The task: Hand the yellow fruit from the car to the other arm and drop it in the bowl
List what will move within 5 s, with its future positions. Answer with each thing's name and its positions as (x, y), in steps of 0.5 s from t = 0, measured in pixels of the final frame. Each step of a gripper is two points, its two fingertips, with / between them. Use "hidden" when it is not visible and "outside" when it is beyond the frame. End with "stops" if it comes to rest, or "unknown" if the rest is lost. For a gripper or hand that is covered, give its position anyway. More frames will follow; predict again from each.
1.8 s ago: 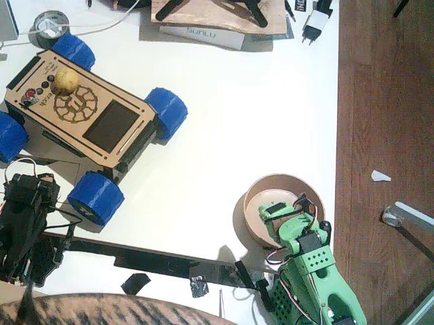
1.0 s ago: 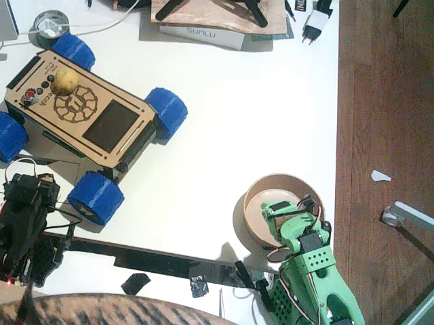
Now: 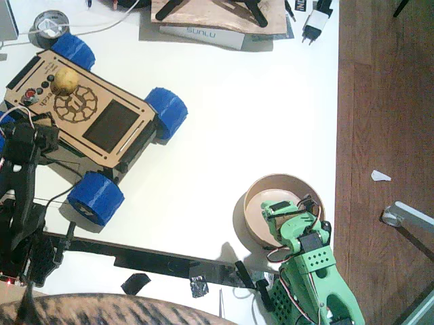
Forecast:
left gripper: (50, 127)/(43, 126) (20, 122)/(13, 122) (18, 106)/(11, 106) (33, 85)/(25, 87) (43, 78)/(35, 85) (53, 70)/(45, 83) (62, 66)/(53, 87) (66, 67)/(58, 90) (66, 66)/(58, 89) (68, 68)/(59, 91) (70, 69)/(60, 92)

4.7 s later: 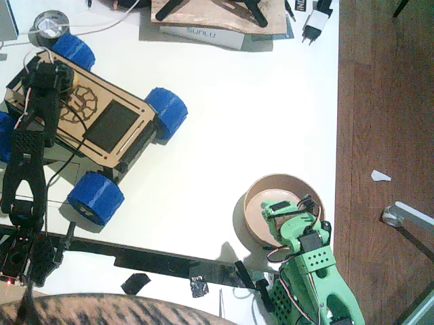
yellow fruit: (66, 80) hidden hidden hidden (75, 71) (78, 100) (113, 157) (148, 210) (160, 234) stops
left gripper: (69, 68)/(60, 91) (70, 69)/(61, 92) (71, 70)/(61, 92) (74, 68)/(64, 90) (77, 62)/(69, 85) (79, 86)/(74, 112) (113, 144)/(110, 172) (149, 195)/(149, 225) (165, 220)/(163, 250) stops
right gripper: (262, 204)/(264, 209) (262, 204)/(264, 209) (262, 204)/(264, 209) (262, 204)/(264, 209) (261, 205)/(264, 209) (252, 203)/(255, 206) (232, 204)/(237, 207) (207, 216)/(212, 217) (187, 243)/(195, 238) (172, 258)/(188, 245) (163, 257)/(181, 247)

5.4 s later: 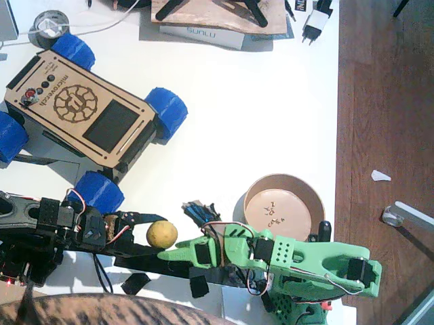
yellow fruit: (162, 234) (161, 229) (162, 223) (162, 219) (163, 218) (162, 228) (160, 237) stops
left gripper: (167, 219)/(165, 250) (165, 214)/(165, 244) (166, 208)/(167, 239) (166, 204)/(168, 235) (167, 203)/(169, 233) (166, 213)/(166, 244) (165, 222)/(163, 252) stops
right gripper: (157, 255)/(176, 245) (153, 251)/(172, 238) (157, 245)/(174, 232) (159, 241)/(176, 227) (161, 240)/(177, 225) (164, 229)/(183, 217) (165, 224)/(185, 213) (163, 227)/(183, 216) (161, 231)/(181, 220) (161, 233)/(177, 223) (162, 234)/(173, 227)

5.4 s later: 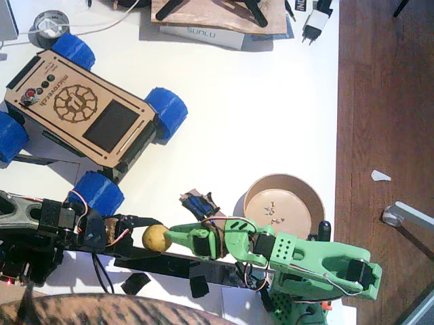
yellow fruit: (157, 238) (158, 238) (158, 238) (158, 238) (158, 237) (159, 236) (160, 236) (162, 236) (162, 238) (164, 239) (167, 240)
left gripper: (163, 224)/(161, 254) (164, 224)/(162, 254) (164, 224)/(162, 254) (164, 224)/(162, 253) (165, 222)/(162, 252) (165, 221)/(163, 251) (166, 221)/(164, 251) (167, 222)/(165, 252) (168, 224)/(166, 254) (169, 226)/(167, 256) (172, 226)/(169, 256)
right gripper: (163, 234)/(170, 230) (160, 236)/(170, 230) (157, 237)/(171, 231) (155, 237)/(172, 231) (154, 235)/(172, 230) (153, 233)/(171, 228) (152, 229)/(170, 222) (151, 227)/(168, 220) (150, 228)/(168, 224) (150, 229)/(170, 231) (149, 232)/(170, 234)

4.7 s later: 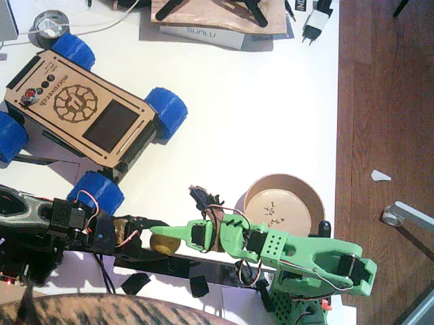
yellow fruit: (165, 240) (167, 240) (168, 238) (168, 237) (168, 236) (167, 236) (167, 235) (169, 232) (189, 207) (215, 184) (238, 185)
left gripper: (171, 227)/(168, 257) (173, 225)/(170, 255) (174, 224)/(172, 254) (173, 223)/(172, 253) (173, 222)/(172, 252) (173, 221)/(172, 251) (173, 219)/(172, 251) (174, 218)/(172, 248) (170, 200)/(174, 246) (152, 184)/(162, 243) (118, 176)/(117, 217)
right gripper: (150, 230)/(170, 232) (149, 234)/(170, 236) (149, 238)/(170, 239) (151, 230)/(171, 233) (153, 222)/(173, 226) (152, 229)/(170, 231) (155, 232)/(165, 234) (156, 230)/(165, 232) (177, 204)/(185, 207) (206, 176)/(213, 182) (232, 177)/(237, 186)

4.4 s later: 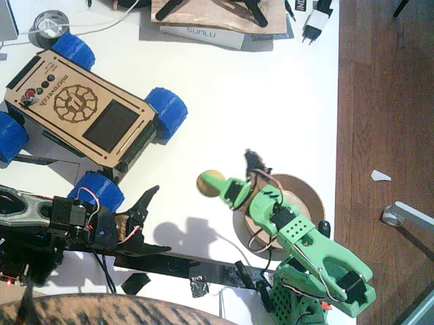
yellow fruit: (211, 183) (233, 185) (256, 186) (279, 188) (257, 183) (243, 176) (245, 178) stops
brown paper bowl: (284, 213) (284, 213) (284, 213) (284, 213) (273, 204) (254, 187) (250, 183) stops
left gripper: (159, 186)/(172, 248) (125, 178)/(126, 222) (91, 169)/(81, 196) (58, 160)/(35, 169) (47, 175)/(37, 176) (45, 177)/(37, 177) stops
right gripper: (201, 175)/(208, 181) (226, 177)/(232, 185) (252, 179)/(257, 188) (278, 180)/(281, 192) (283, 171)/(286, 189) (287, 176)/(290, 189) (286, 178)/(289, 186) (282, 188)/(285, 194) (279, 198)/(282, 204) (279, 201)/(281, 207) (278, 202)/(281, 208)

